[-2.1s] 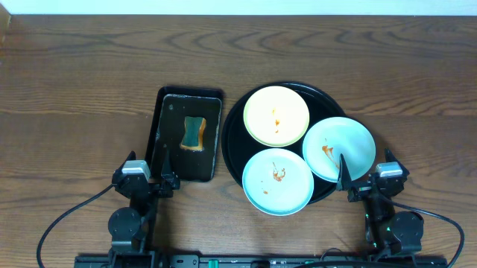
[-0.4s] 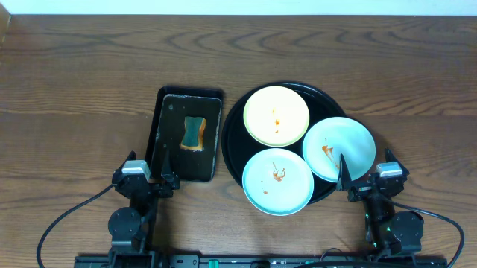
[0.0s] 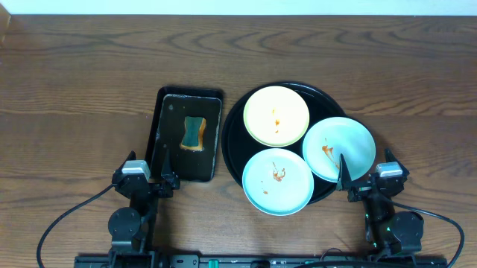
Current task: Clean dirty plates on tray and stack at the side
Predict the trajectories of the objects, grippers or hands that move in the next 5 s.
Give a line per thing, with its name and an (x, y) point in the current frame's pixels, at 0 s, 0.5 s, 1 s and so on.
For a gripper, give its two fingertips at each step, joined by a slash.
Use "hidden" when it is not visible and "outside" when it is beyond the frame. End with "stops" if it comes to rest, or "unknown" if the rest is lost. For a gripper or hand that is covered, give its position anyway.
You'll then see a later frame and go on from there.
robot's left gripper: (140, 154)/(173, 155) (143, 157)/(175, 158) (139, 137)/(172, 136) (145, 134)/(177, 132) (162, 110)/(191, 110) (183, 124)/(208, 125) (186, 128)/(209, 129) (188, 128)/(206, 129) (192, 127)/(203, 128) (191, 131)/(204, 132) (197, 133)/(198, 133)
robot's right gripper: (342, 155)/(384, 150) (342, 156)/(382, 153) (338, 153)/(377, 149) (326, 141)/(362, 137) (310, 166)/(325, 165) (310, 181)/(321, 182) (311, 184)/(313, 184) (309, 181)/(309, 181) stops

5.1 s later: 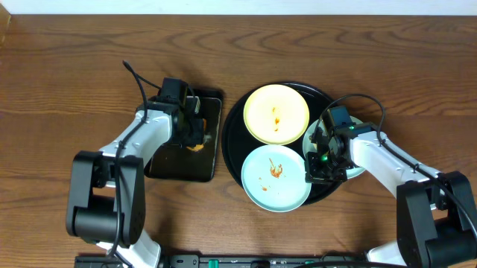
green and orange sponge: (196, 134) (192, 114) (193, 116) (193, 118) (196, 122) (205, 136) (210, 141) (211, 123) (234, 129) (275, 159) (275, 168)
robot's left gripper: (197, 133)/(198, 133) (194, 115)/(196, 115) (197, 135)/(198, 135) (198, 122)/(200, 122) (200, 123)/(201, 123) (206, 140)/(207, 140) (220, 141)/(222, 142) (216, 123)/(217, 123) (221, 115)/(222, 115) (280, 159)/(281, 160) (276, 170)/(277, 170)

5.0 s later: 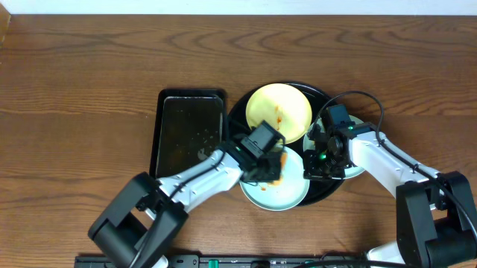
green and orange sponge: (275, 168) (276, 169) (270, 177) (275, 177) (283, 174) (287, 170) (274, 159) (268, 152) (280, 155) (263, 154) hidden
robot's left gripper: (276, 170)/(277, 170) (278, 166)/(279, 166) (271, 183)/(272, 183) (260, 163)/(261, 163) (291, 181)/(292, 182) (279, 168)/(280, 168) (256, 156)/(257, 156) (279, 156)/(280, 156) (286, 158)/(287, 158) (260, 149)/(262, 149) (216, 134)/(218, 134)

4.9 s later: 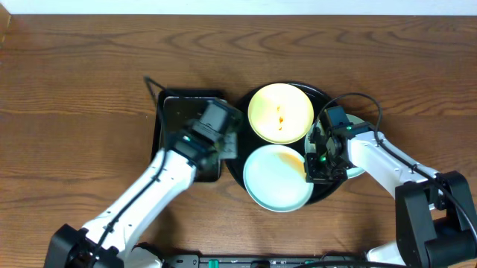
light blue plate: (278, 178) (288, 149) (297, 120) (305, 91) (301, 86) (307, 85) (348, 90) (409, 105) (410, 126) stops
robot's left gripper: (227, 138)/(228, 138) (202, 132)/(203, 132) stops
robot's right gripper: (308, 179)/(309, 179) (307, 167)/(307, 167) (333, 109)/(333, 109) (343, 73)/(343, 73) (322, 69)/(322, 69) (327, 68)/(327, 68) (386, 85)/(386, 85) (455, 121)/(455, 121) (433, 120)/(444, 128) (380, 144)/(393, 151) (369, 153)/(371, 155)

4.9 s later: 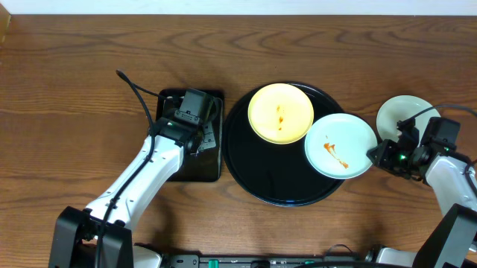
green and orange sponge: hidden hidden hidden (272, 151) (300, 186) (294, 187) hidden hidden hidden hidden hidden
light blue plate: (341, 146) (333, 146) (306, 160) (283, 179) (285, 177) (284, 176) (271, 162) stops
yellow plate: (281, 113) (279, 114) (279, 114) (279, 114) (279, 114) (282, 113) (293, 102) stops
robot's left gripper: (202, 133)/(203, 133) (202, 133)/(203, 133) (220, 126)/(221, 126) (279, 159)/(281, 160) (306, 187)/(307, 188) (293, 190)/(294, 191) (261, 162)/(263, 162) (263, 146)/(265, 147) (262, 149)/(265, 149) (263, 155)/(265, 156) (244, 141)/(245, 142)
robot's right gripper: (369, 153)/(374, 156) (367, 151)/(367, 151) (332, 165)/(332, 165) (315, 175)/(315, 175) (317, 174)/(317, 174) (317, 177)/(317, 177) (317, 178)/(317, 178) (303, 159)/(314, 160) (299, 162)/(308, 163) (301, 165)/(301, 165) (302, 165)/(302, 165)

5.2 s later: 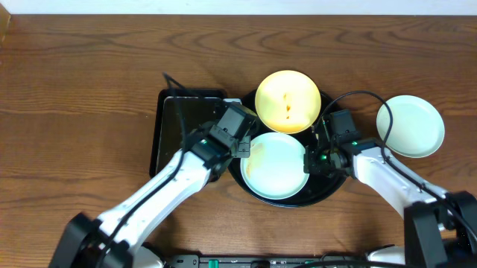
green and orange sponge: hidden (252, 141) (272, 158) (267, 159) hidden hidden hidden hidden hidden hidden hidden
light blue plate: (275, 165) (281, 161) (284, 170) (280, 169) (277, 169) (277, 170) (278, 171) (287, 158) (295, 146) (288, 151) (281, 151)
robot's left gripper: (239, 135)/(240, 135) (259, 140)/(260, 140) (276, 167)/(277, 167) (259, 155)/(260, 156) (252, 144)/(254, 144) (222, 140)/(224, 140) (207, 135)/(208, 135) stops
robot's right gripper: (307, 163)/(307, 163) (315, 157)/(315, 157) (318, 169)/(318, 169) (316, 174)/(316, 174) (315, 173)/(315, 173) (312, 172)/(321, 173) (312, 175)/(312, 175) (309, 150)/(309, 150) (334, 130)/(334, 130) (322, 156)/(322, 156) (317, 149)/(317, 149)

